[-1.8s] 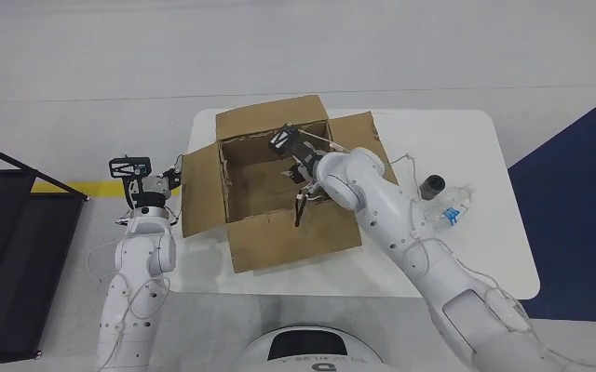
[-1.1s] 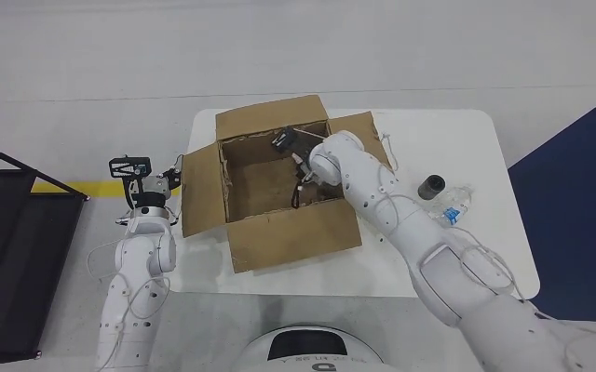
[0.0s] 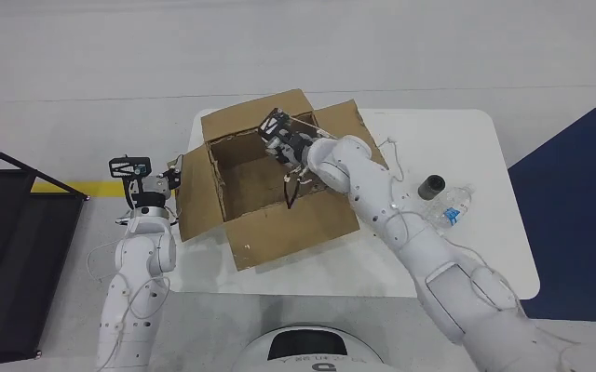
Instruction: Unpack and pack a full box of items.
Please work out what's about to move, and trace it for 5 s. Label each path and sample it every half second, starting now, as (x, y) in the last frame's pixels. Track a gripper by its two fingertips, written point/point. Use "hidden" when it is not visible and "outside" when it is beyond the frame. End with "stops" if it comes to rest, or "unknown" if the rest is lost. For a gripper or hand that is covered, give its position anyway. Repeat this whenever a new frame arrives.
small white spray bottle: (284, 149) (385, 173) (406, 196) (396, 212) (395, 217) (395, 217) hidden hidden hidden hidden hidden
robot's right gripper: (270, 146)/(276, 138) (375, 151)/(389, 145) (397, 199)/(407, 198) (385, 205)/(400, 204) (377, 193)/(428, 188) (328, 173)/(381, 143) (264, 168)/(307, 126) (261, 201)/(297, 158) (258, 188)/(299, 153) (276, 194)/(321, 173) (278, 196)/(324, 180)

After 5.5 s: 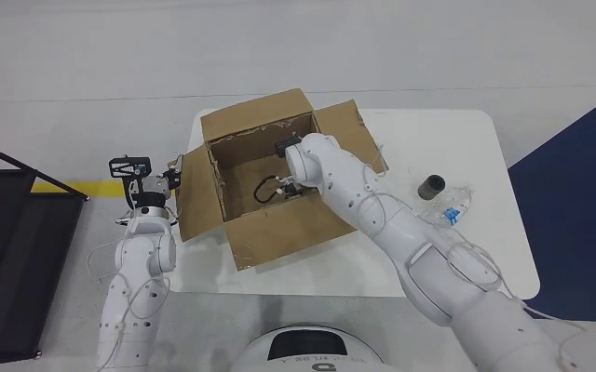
round metal flange: hidden hidden hidden hidden hidden hidden (333, 166) (361, 238) stops
robot's right gripper: (281, 196)/(326, 181) (261, 196)/(289, 183) (283, 200)/(327, 184) (297, 197)/(324, 186) (284, 181)/(285, 181) (286, 173)/(286, 173) (337, 150)/(338, 150) (418, 178)/(419, 178) (393, 181)/(393, 181) (375, 190)/(400, 178) (338, 178)/(372, 165)

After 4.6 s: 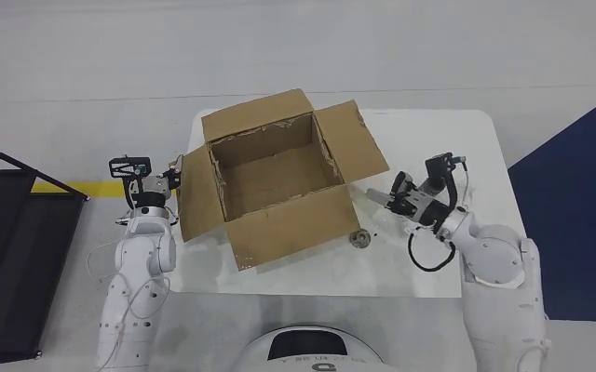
round metal flange: (360, 238) (360, 238) (360, 238) (360, 238) (360, 238) (360, 238) (361, 238) (375, 231) (398, 219) (364, 196) (303, 169)
robot's left gripper: (121, 159)/(183, 156) (122, 158)/(185, 158) (114, 161)/(178, 158) (111, 168)/(174, 161) stops
robot's right gripper: (366, 191)/(393, 177) (335, 183)/(369, 170) (329, 225)/(352, 204) (330, 234)/(353, 209) (355, 226)/(376, 204) (355, 244)/(384, 222) (356, 236)/(369, 226) (359, 234)/(363, 231) (396, 218)/(400, 216) (370, 192)/(375, 189) (294, 154)/(300, 152)

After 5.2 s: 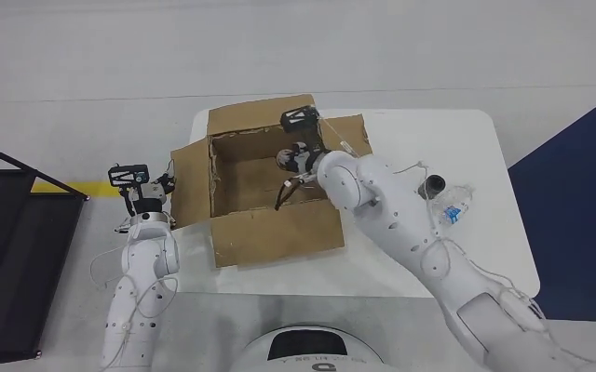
small white spray bottle: hidden hidden (403, 215) hidden (403, 215) (403, 215) (400, 215) (408, 211) (384, 196) (317, 169) (274, 171)
round metal flange: (286, 160) (288, 169) (290, 177) (291, 179) (291, 179) (291, 179) (291, 179) (291, 179) (291, 179) (291, 179) hidden
robot's right gripper: (286, 154)/(291, 152) (285, 166)/(290, 165) (268, 170)/(301, 157) (315, 191)/(349, 173) (396, 225)/(436, 212) (387, 213)/(418, 204) (387, 216)/(405, 209) (399, 214)/(409, 211) (390, 196)/(399, 191) (301, 163)/(311, 157) (270, 178)/(279, 172)

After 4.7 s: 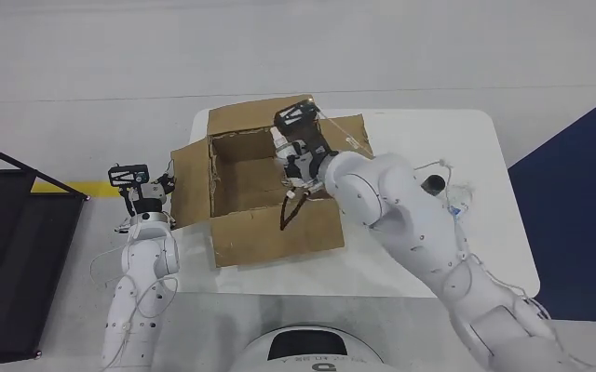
small white spray bottle: (286, 156) (266, 181) (274, 180) stops
clear plastic water bottle: (448, 208) (448, 208) (448, 208) (448, 208) (448, 208) (448, 208) (449, 208) (457, 209) (469, 196) (413, 173) (320, 156)
robot's right gripper: (282, 158)/(293, 152) (265, 182)/(274, 176) (238, 181)/(282, 158) (335, 175)/(391, 172) (421, 181)/(455, 203) (440, 193)/(471, 225) (443, 197)/(459, 218) (454, 205)/(460, 213) (487, 197)/(487, 203) (412, 170)/(420, 171) (312, 149)/(324, 146)

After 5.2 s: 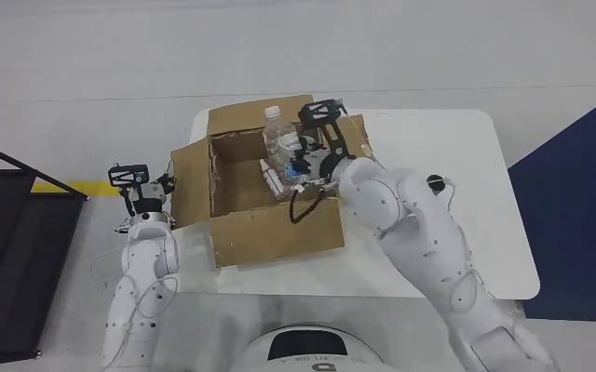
small white spray bottle: (274, 180) (266, 181) (254, 182) (241, 182) (246, 182) (257, 181) stops
clear plastic water bottle: (284, 150) (286, 166) (287, 179) stops
black cylinder: (431, 187) (431, 187) (431, 187) (431, 187) (431, 187) (431, 187) (431, 188) (425, 187) (396, 177) (336, 176) (277, 171)
robot's right gripper: (284, 150)/(297, 146) (287, 167)/(299, 162) (264, 170)/(313, 151) (402, 164)/(440, 175) (429, 170)/(463, 197) (414, 172)/(451, 194) (424, 181)/(443, 193) (426, 179)/(441, 189) (389, 175)/(405, 175) (312, 170)/(330, 162) (264, 175)/(281, 165)

